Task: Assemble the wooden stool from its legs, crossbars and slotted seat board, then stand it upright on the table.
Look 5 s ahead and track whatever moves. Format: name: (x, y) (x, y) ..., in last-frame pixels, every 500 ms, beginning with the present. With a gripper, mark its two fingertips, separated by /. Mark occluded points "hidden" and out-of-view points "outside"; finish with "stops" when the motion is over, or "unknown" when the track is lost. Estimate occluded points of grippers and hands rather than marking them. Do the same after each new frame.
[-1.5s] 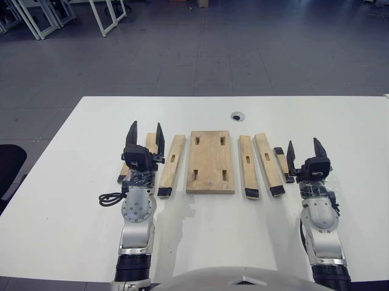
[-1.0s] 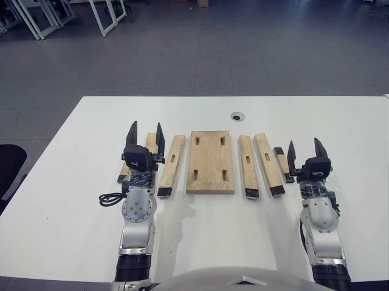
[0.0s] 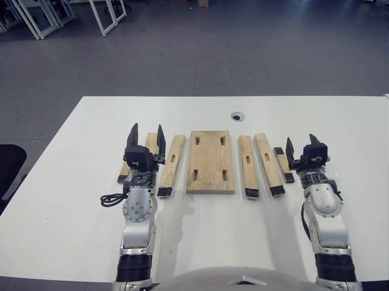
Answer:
short wooden crossbar: (284, 165) (280, 149) (276, 134) (263, 135) (244, 148) (224, 160) (158, 145) (135, 147) (138, 149) (129, 142) (123, 142)
slotted wooden leg: (149, 162) (149, 162) (149, 162) (149, 162) (149, 162) (149, 162) (149, 162) (149, 162) (149, 163) (143, 164) (139, 165)
left gripper: (137, 123)/(160, 124) (157, 130)/(176, 129) (177, 136)/(191, 134) (189, 139)/(199, 137) (195, 141)/(202, 138) (201, 142)/(205, 139) (142, 128)/(146, 125) (120, 132)/(125, 129) (127, 136)/(132, 134) (117, 129)/(121, 127) (110, 128)/(114, 126)
right gripper: (288, 137)/(311, 134) (283, 139)/(299, 136) (277, 142)/(288, 139) (266, 150)/(273, 145) (250, 162)/(256, 155) (234, 173)/(239, 165) (237, 179)/(247, 166) (241, 181)/(252, 165) (241, 182)/(253, 167) (242, 185)/(253, 169) (242, 186)/(254, 171)

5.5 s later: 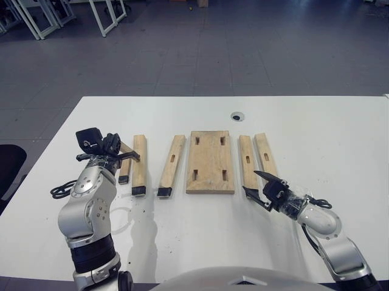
short wooden crossbar: (125, 149) (127, 149) (125, 147) (125, 145) (126, 146) (130, 144) (133, 142) stops
left gripper: (112, 135)/(117, 134) (113, 134)/(119, 133) (112, 131)/(118, 131) (111, 130)/(117, 129) (116, 131)/(122, 131) (119, 127)/(126, 129) (106, 82)/(118, 82) (104, 63)/(117, 63) (106, 53)/(118, 54) (111, 73)/(124, 74) (121, 139)/(137, 138)

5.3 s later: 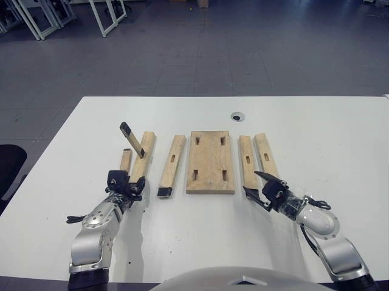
short wooden crossbar: (132, 141) (128, 108) (189, 72) (224, 73) (232, 77) (245, 99) (251, 111) (249, 101) (244, 129) (234, 132) (224, 136)
slotted wooden leg: (141, 162) (145, 130) (221, 101) (262, 105) (270, 112) (276, 127) (278, 134) (280, 121) (270, 144) (258, 146) (247, 148)
slotted wooden seat board: (210, 162) (210, 162) (210, 162) (210, 162) (210, 162) (210, 162) (210, 162) (207, 185) (201, 192) (202, 189) (204, 186)
left gripper: (126, 178)/(144, 176) (133, 152)/(149, 150) (184, 136)/(199, 141) (207, 143)/(220, 154) (210, 147)/(222, 159) (190, 117)/(199, 125) (184, 159)/(197, 173) (182, 179)/(187, 186) (174, 178)/(180, 184) stops
right gripper: (243, 186)/(254, 172) (249, 159)/(267, 148) (237, 142)/(242, 137) (240, 127)/(234, 121) (238, 129)/(234, 122) (246, 139)/(247, 134) (250, 145)/(253, 140) (249, 136)/(255, 129) (246, 157)/(252, 150) (238, 159)/(246, 151) (229, 161)/(239, 152)

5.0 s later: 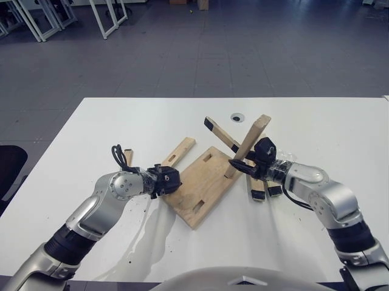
short wooden crossbar: (224, 136) (229, 133) (233, 132) (235, 132) (236, 133) (237, 134) (235, 133) (216, 127) (210, 124) stops
slotted wooden leg: (247, 148) (253, 144) (258, 144) (260, 145) (260, 146) (261, 147) (259, 146) (243, 132) (234, 118) stops
slotted wooden seat board: (204, 186) (208, 185) (210, 184) (211, 184) (211, 184) (211, 185) (210, 185) (205, 184) (226, 180) stops
left gripper: (177, 177)/(182, 184) (182, 176)/(187, 183) (185, 175)/(190, 182) (185, 175)/(190, 181) (185, 174)/(190, 181) (174, 167)/(181, 179) (167, 163)/(176, 180) (175, 170)/(182, 186) (191, 174)/(200, 191) (181, 170)/(191, 186) (181, 170)/(191, 186)
right gripper: (229, 161)/(239, 152) (235, 157)/(245, 148) (242, 162)/(253, 152) (315, 17)/(338, 15) (272, 63)/(292, 57) (267, 131)/(283, 123) (259, 175)/(273, 164) (235, 169)/(249, 153) (249, 132)/(266, 121) (270, 174)/(290, 168) (274, 174)/(291, 170)

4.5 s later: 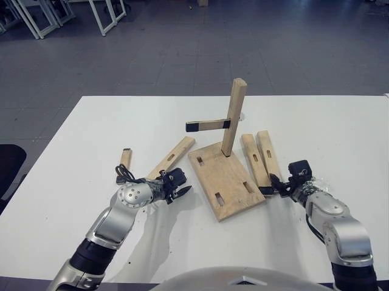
short wooden crossbar: (209, 125) (209, 125) (209, 125) (209, 125) (209, 125) (209, 125) (209, 125) (210, 125) (212, 126) (213, 127) (217, 125)
slotted wooden seat board: (226, 180) (226, 180) (226, 180) (226, 180) (226, 180) (226, 180) (226, 180) (228, 180) (229, 180) (231, 180) (234, 179)
slotted wooden leg: (270, 161) (274, 161) (274, 160) (288, 119) (275, 59) (208, 83) (190, 112) (186, 122) (182, 129) (177, 135) (178, 138)
left gripper: (181, 170)/(191, 186) (181, 170)/(191, 186) (181, 170)/(191, 186) (176, 159)/(187, 171) (185, 127)/(190, 137) (199, 113)/(210, 115) (211, 117)/(214, 120) (206, 123)/(208, 128) (198, 128)/(202, 135) (189, 134)/(195, 142) (188, 137)/(194, 145)
right gripper: (270, 174)/(290, 168) (274, 174)/(291, 170) (274, 177)/(289, 173) (284, 144)/(301, 142) (275, 102)/(292, 101) (237, 141)/(248, 131) (230, 167)/(237, 153) (236, 175)/(243, 160) (243, 179)/(251, 164) (251, 184)/(259, 168) (254, 184)/(262, 168)

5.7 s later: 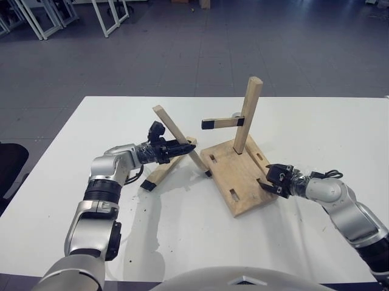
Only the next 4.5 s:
short wooden crossbar: (224, 123) (224, 125) (225, 127) (226, 128) (226, 127) (227, 126) (227, 126) (227, 126) (229, 127) (234, 130)
slotted wooden leg: (247, 117) (248, 118) (248, 119) (249, 120) (250, 120) (250, 119) (250, 119) (250, 119) (252, 120) (258, 120)
slotted wooden seat board: (239, 176) (240, 178) (241, 179) (242, 181) (242, 180) (241, 180) (241, 180) (241, 180) (243, 181) (248, 180)
slotted wooden leg: (182, 141) (185, 138) (188, 136) (192, 134) (196, 132) (200, 130) (198, 130) (200, 129) (203, 130) (211, 132)
left gripper: (190, 141)/(196, 146) (194, 139)/(199, 144) (197, 137)/(202, 142) (201, 135)/(206, 141) (204, 133)/(211, 141) (207, 131)/(214, 142) (204, 131)/(212, 141) (206, 130)/(213, 140) (209, 131)/(216, 142) (217, 133)/(224, 143)
right gripper: (258, 182)/(266, 166) (261, 183)/(268, 167) (263, 184)/(269, 168) (265, 185)/(270, 169) (264, 185)/(269, 169) (263, 186)/(268, 169) (263, 186)/(269, 169) (264, 186)/(270, 169) (227, 113)/(239, 94) (219, 118)/(225, 98)

